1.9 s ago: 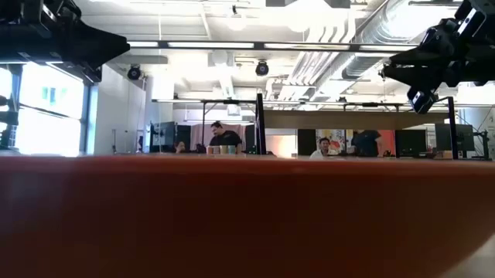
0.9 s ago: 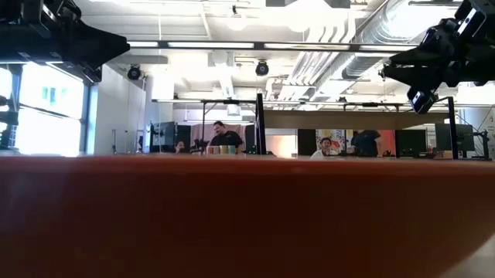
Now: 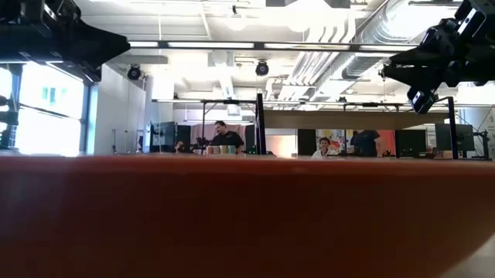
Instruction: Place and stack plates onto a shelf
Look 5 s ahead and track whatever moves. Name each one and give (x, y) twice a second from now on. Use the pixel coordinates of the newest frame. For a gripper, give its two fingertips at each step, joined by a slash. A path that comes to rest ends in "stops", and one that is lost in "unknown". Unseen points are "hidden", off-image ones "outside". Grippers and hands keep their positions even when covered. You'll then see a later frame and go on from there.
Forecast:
robot's left gripper: (131, 46)/(129, 41) (133, 47)/(131, 42) (130, 24)/(127, 17) (127, 14)/(124, 7) (123, 1)/outside outside outside (150, 7)/(150, 1) (156, 46)/(157, 42) (161, 54)/(162, 51) (163, 53)/(165, 49)
robot's right gripper: (390, 61)/(385, 71) (390, 62)/(385, 71) (390, 62)/(385, 71) (389, 56)/(385, 67) (395, 6)/(389, 18) outside (374, 39)/(376, 49) (387, 89)/(394, 99) (387, 139)/(395, 145) (385, 160)/(393, 164) (393, 184)/(400, 185)

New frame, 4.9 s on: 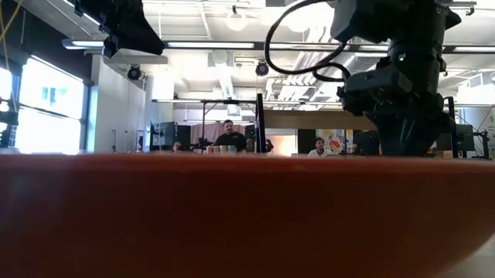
blue plate: hidden hidden (432, 143) (405, 92) (376, 47) (372, 77) (378, 95) (381, 103) stops
robot's right gripper: (390, 178)/(398, 180) (396, 181)/(397, 181) (394, 137)/(394, 137) (375, 60)/(375, 60) (352, 17)/(352, 17) (360, 71)/(360, 71) (373, 96)/(373, 96) (372, 103)/(372, 103) (375, 105)/(375, 105) (375, 106)/(376, 105) (367, 93)/(370, 93)

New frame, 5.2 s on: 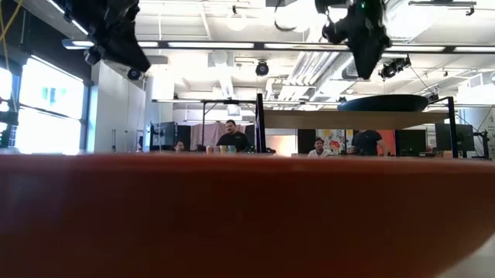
purple plate: hidden hidden hidden hidden hidden hidden (141, 144) (146, 124) (180, 86) (210, 58) (224, 44)
robot's left gripper: (147, 71)/(150, 68) (133, 112)/(136, 111) (128, 143)/(131, 143) (133, 161)/(136, 162) (130, 168)/(133, 169) (129, 173)/(130, 174) (145, 156)/(145, 156) (150, 119)/(150, 119) (168, 80)/(168, 80) (179, 59)/(179, 59) (192, 49)/(192, 49)
robot's right gripper: (360, 77)/(364, 78) (330, 32)/(334, 38) (328, 28)/(332, 35) (328, 29)/(332, 35) (328, 29)/(333, 35) (328, 30)/(333, 36) (325, 29)/(330, 35) (320, 29)/(325, 35) (304, 34)/(314, 42) (275, 35)/(285, 44) (268, 29)/(279, 38)

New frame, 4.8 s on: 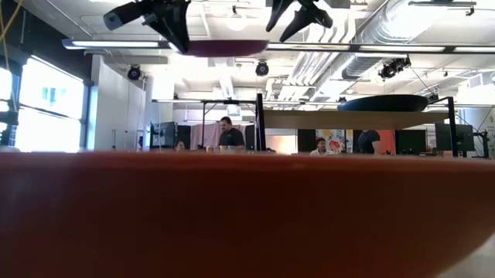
purple plate: (220, 48) (230, 39) (232, 38) (235, 36) (239, 38) (245, 46) (271, 52) (317, 53) (353, 66) (378, 86) (383, 96)
robot's left gripper: (189, 51)/(189, 51) (198, 45)/(198, 45) (201, 42)/(200, 43) (204, 42)/(202, 43) (206, 45)/(201, 49) (211, 30)/(207, 33) (210, 27)/(206, 30) (211, 37)/(209, 39) (209, 50)/(209, 53) (207, 57)/(208, 60) (206, 60)/(207, 62)
robot's right gripper: (269, 32)/(280, 40) (268, 33)/(280, 41) (273, 38)/(274, 39) (274, 39)/(274, 39) (274, 39)/(274, 39) (281, 43)/(281, 43) (301, 50)/(301, 50) (344, 33)/(344, 33) (399, 55)/(399, 55) (424, 80)/(424, 80) (421, 93)/(421, 93)

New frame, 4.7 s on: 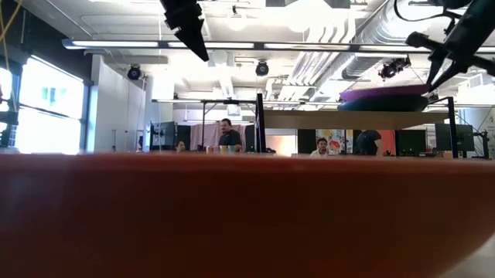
robot's left gripper: (207, 59)/(208, 61) (206, 60)/(207, 62) (206, 60)/(207, 62) (203, 65)/(204, 67) (198, 100)/(197, 102) (200, 124)/(198, 127) (199, 151)/(196, 156) (194, 172)/(191, 177) (194, 174)/(193, 177) (192, 171)/(192, 171) (188, 139)/(188, 139)
robot's right gripper: (425, 91)/(425, 91) (420, 93)/(420, 93) (419, 91)/(426, 94) (404, 75)/(411, 80) (380, 12)/(383, 19) (380, 9)/(383, 16) (380, 10)/(383, 17) (380, 10)/(383, 17) (380, 10)/(383, 17) (376, 11)/(379, 18) outside

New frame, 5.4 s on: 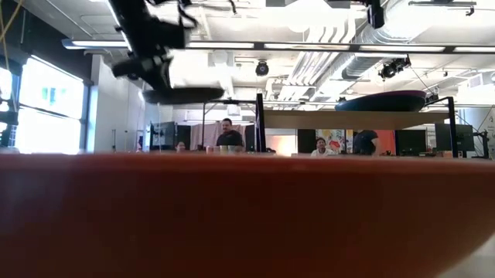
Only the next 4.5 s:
dark gray plate: (183, 96) (190, 95) (198, 94) (205, 92) (212, 91) (218, 89) (224, 87) (227, 84) (227, 83) (235, 85)
robot's left gripper: (171, 96)/(171, 96) (162, 71)/(162, 71) (150, 90)/(150, 90) (150, 103)/(150, 103) (157, 100)/(157, 100) (167, 96)/(167, 96) (175, 91)/(174, 92) (183, 87)/(177, 90) (186, 85)/(171, 92) (191, 72)/(179, 82)
robot's right gripper: outside (299, 16)/(303, 26) (283, 58)/(289, 67) (267, 87)/(273, 95) (266, 91)/(272, 97) (267, 92)/(272, 98) (270, 96)/(271, 96) (272, 98)/(272, 98) (272, 98)/(272, 98) (279, 106)/(279, 106)

